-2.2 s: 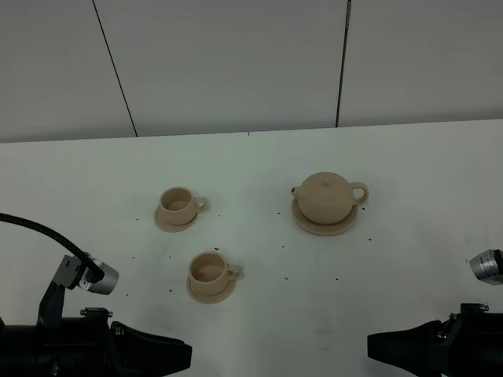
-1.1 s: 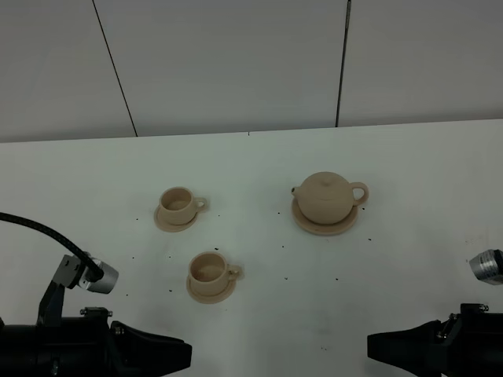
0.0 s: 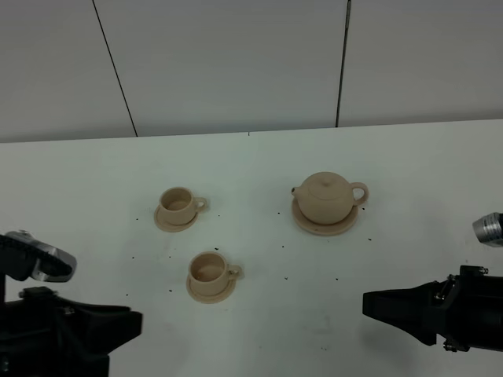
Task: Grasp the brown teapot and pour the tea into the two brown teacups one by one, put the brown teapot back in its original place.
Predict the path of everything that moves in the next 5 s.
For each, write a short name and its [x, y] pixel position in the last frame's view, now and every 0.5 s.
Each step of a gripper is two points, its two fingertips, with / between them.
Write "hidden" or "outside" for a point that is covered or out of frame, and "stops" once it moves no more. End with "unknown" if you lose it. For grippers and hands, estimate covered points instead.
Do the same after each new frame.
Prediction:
right gripper: [363, 306]/[367, 299] [363, 304]/[367, 298] [363, 304]/[367, 298] [363, 304]/[367, 298] [363, 304]/[367, 298] [363, 304]/[367, 298] [363, 303]/[367, 297] [364, 302]/[368, 296] [362, 264]/[372, 258] [394, 219]/[385, 195] [403, 207]/[382, 176]

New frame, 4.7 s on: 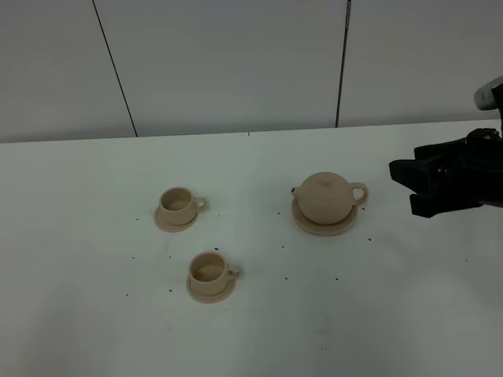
right gripper: [414, 206]/[391, 170] [397, 207]/[377, 179] [381, 208]/[363, 188] [378, 211]/[360, 191] [384, 213]/[365, 191] [385, 216]/[367, 191] [376, 220]/[356, 195] [377, 221]/[356, 194] [380, 222]/[359, 194] [381, 225]/[360, 197] [380, 229]/[361, 202]

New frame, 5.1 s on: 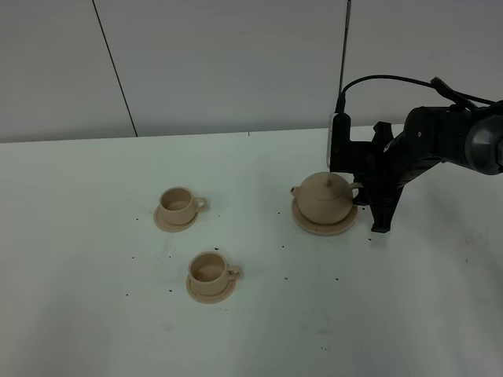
right gripper: [380, 230]/[361, 203] [377, 234]/[359, 208] [377, 238]/[362, 216] [370, 239]/[359, 222] [366, 235]/[358, 218] [366, 234]/[358, 216] [369, 227]/[362, 212] [371, 220]/[365, 207] [363, 212]/[363, 202] [348, 206]/[358, 198] [350, 208]/[359, 200]

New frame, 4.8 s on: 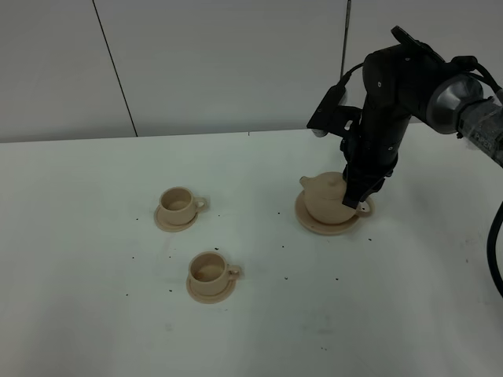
right gripper: [350, 206]/[359, 198] [350, 210]/[360, 203] [351, 216]/[361, 208] [351, 222]/[362, 213] [351, 224]/[362, 214] [351, 220]/[361, 211] [352, 218]/[361, 208] [352, 217]/[361, 207] [352, 216]/[361, 206] [348, 213]/[359, 205] [344, 211]/[358, 204]

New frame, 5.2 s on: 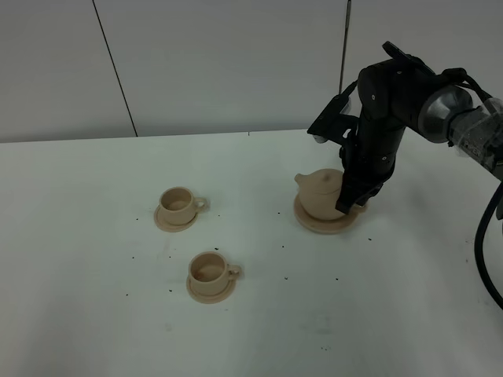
right gripper: [342, 210]/[358, 203] [332, 209]/[354, 209] [329, 210]/[351, 214] [332, 212]/[351, 215] [334, 213]/[352, 213] [334, 212]/[353, 211] [337, 214]/[355, 212] [340, 216]/[357, 213] [342, 215]/[358, 212] [341, 215]/[357, 208] [335, 214]/[353, 208]

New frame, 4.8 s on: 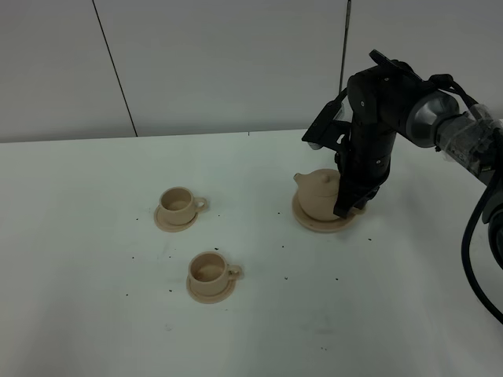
brown teapot: [325, 195] [322, 194] [322, 193] [322, 193] [321, 191] [318, 185] [306, 173] [281, 160] [247, 159] [222, 170] [217, 178]
right gripper: [340, 215]/[356, 207] [331, 213]/[351, 209] [329, 210]/[349, 206] [327, 207]/[348, 203] [326, 205]/[347, 200] [323, 200]/[344, 195] [314, 187]/[333, 185] [297, 177]/[312, 175] [266, 187]/[276, 180] [241, 208]/[250, 196] [237, 220]/[245, 204]

